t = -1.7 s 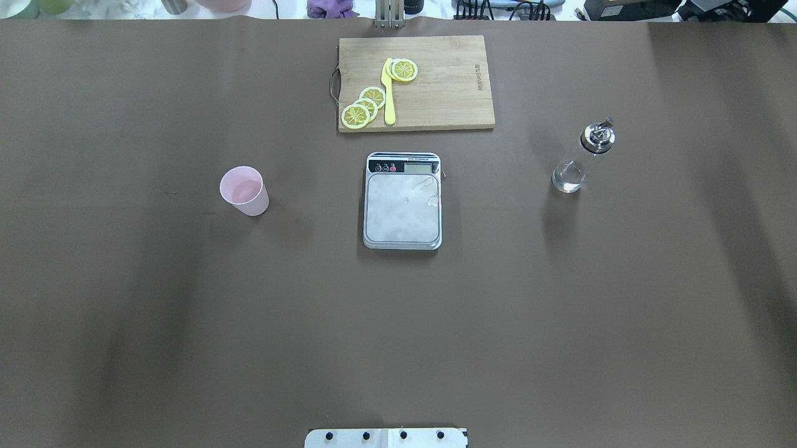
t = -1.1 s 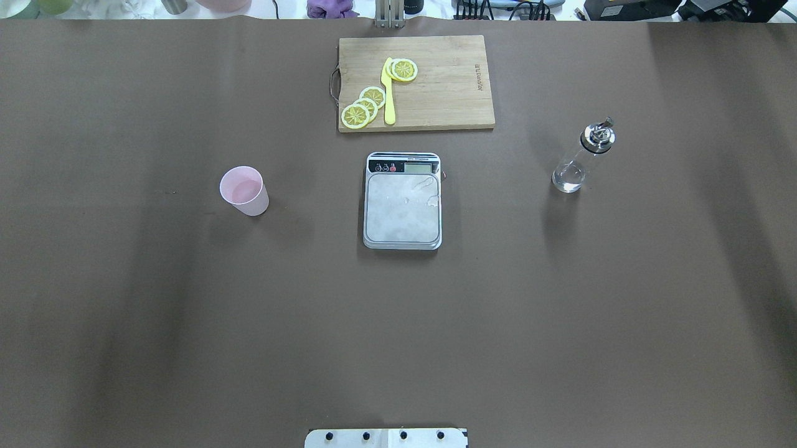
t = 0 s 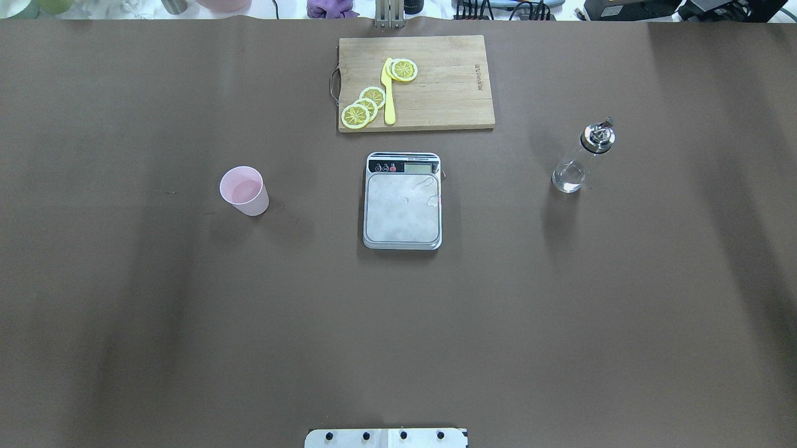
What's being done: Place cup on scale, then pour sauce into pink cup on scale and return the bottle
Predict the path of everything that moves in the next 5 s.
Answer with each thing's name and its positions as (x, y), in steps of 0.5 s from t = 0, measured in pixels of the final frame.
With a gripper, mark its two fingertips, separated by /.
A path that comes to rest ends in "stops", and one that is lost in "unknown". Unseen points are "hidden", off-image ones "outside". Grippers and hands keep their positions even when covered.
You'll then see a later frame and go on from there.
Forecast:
pink plastic cup: (245, 190) (245, 190) (245, 190) (245, 190) (245, 190) (245, 190) (245, 190) (245, 190) (245, 190) (249, 187) (274, 163)
robot's left gripper: outside outside outside outside (74, 144)/(127, 132) (161, 176)/(207, 161) (187, 195)/(230, 182) (200, 196)/(239, 184) (214, 195)/(237, 188) (230, 190)/(232, 189) (245, 170)/(246, 169)

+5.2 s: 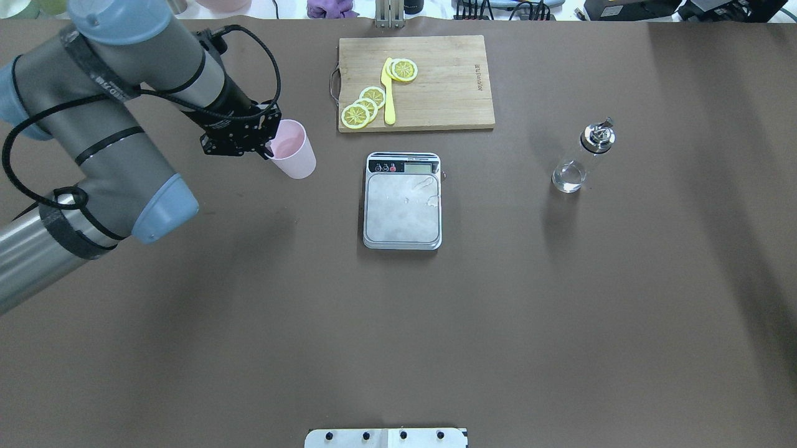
pink plastic cup: (290, 148) (348, 154) (390, 172) (398, 185) stops
robot's left gripper: (267, 156)/(269, 155) (325, 162)/(326, 161) (372, 179)/(374, 178) (379, 192)/(381, 191) (380, 194)/(382, 192) (362, 191)/(398, 174) (311, 186)/(360, 164) (287, 182)/(336, 160) (281, 184)/(330, 162) stops
robot's right gripper: outside outside outside outside outside outside (770, 154)/outside (644, 187)/(698, 172) (588, 202)/(635, 187) (605, 202)/(647, 186) (608, 187)/(651, 172)

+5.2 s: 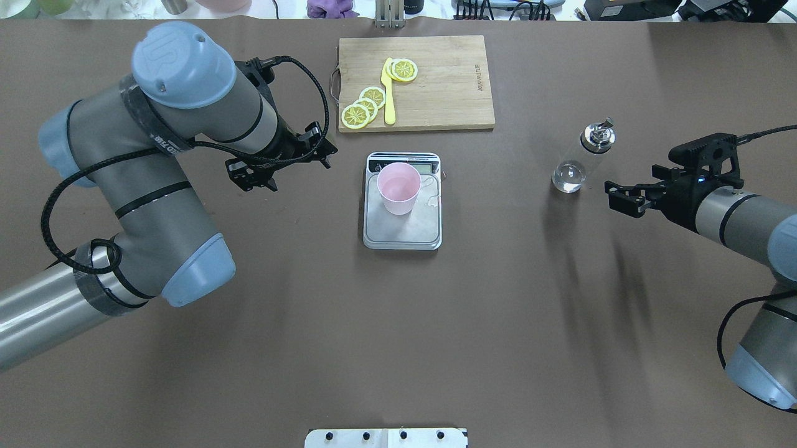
clear glass bottle with metal spout: (583, 158) (583, 158) (583, 158) (583, 158) (583, 158) (583, 158) (583, 157) (585, 151) (586, 126) (565, 109) (534, 109)
robot's right gripper: (601, 184)/(645, 169) (586, 189)/(626, 174) (574, 185)/(613, 170) (564, 181)/(603, 165) (559, 177)/(598, 161) (559, 174)/(597, 159) (558, 171)/(595, 157) (562, 162)/(589, 152) (565, 140)/(594, 127) (543, 119)/(575, 105) (519, 128)/(552, 105)

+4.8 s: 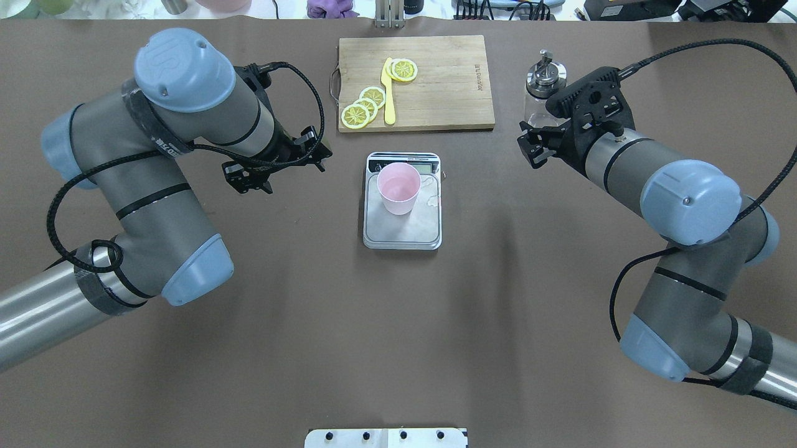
clear glass bottle with metal spout: (542, 105) (523, 119) (518, 129) (513, 130) (501, 135) (490, 139) (481, 141) (483, 135) (484, 129) stops
robot's left gripper: (272, 188)/(320, 168) (240, 174)/(290, 159) (112, 144)/(167, 147) outside/(24, 137) outside outside outside stops
robot's right gripper: (523, 125)/(557, 105) (512, 140)/(543, 115) (520, 145)/(545, 114) (515, 146)/(534, 115) (504, 145)/(515, 114) (493, 150)/(499, 120) (491, 147)/(493, 118) (492, 140)/(488, 112) (494, 135)/(486, 107) stops

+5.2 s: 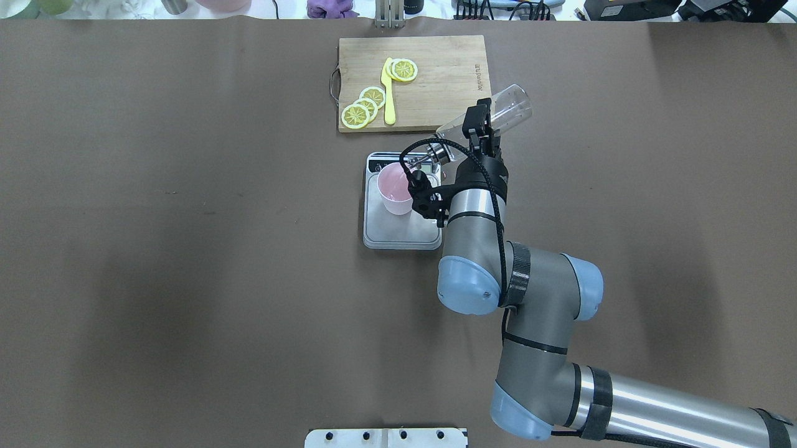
clear glass bottle with metal spout: (481, 124) (481, 132) (478, 138) (524, 129) (567, 126) (604, 128) (612, 127) (616, 131) (616, 133) (613, 135) (616, 141)
robot's right gripper: (492, 130)/(483, 103) (488, 140)/(489, 111) (481, 147)/(493, 119) (515, 144)/(540, 118) (558, 134)/(591, 115) (586, 145)/(619, 134) (595, 144)/(627, 135) (596, 145)/(625, 137) (595, 144)/(625, 136) (591, 144)/(621, 136) (597, 164)/(639, 152)

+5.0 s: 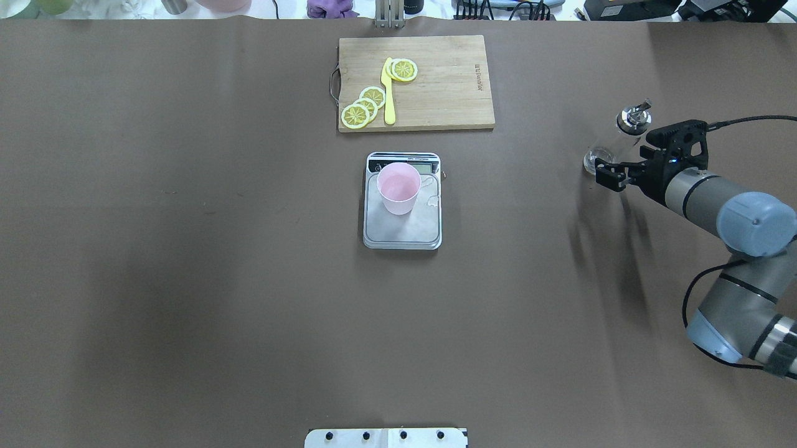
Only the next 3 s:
robot's right gripper: (596, 160)/(637, 148) (619, 202)/(661, 188) (642, 200)/(688, 196) (712, 139)/(762, 142) (778, 133)/outside outside outside

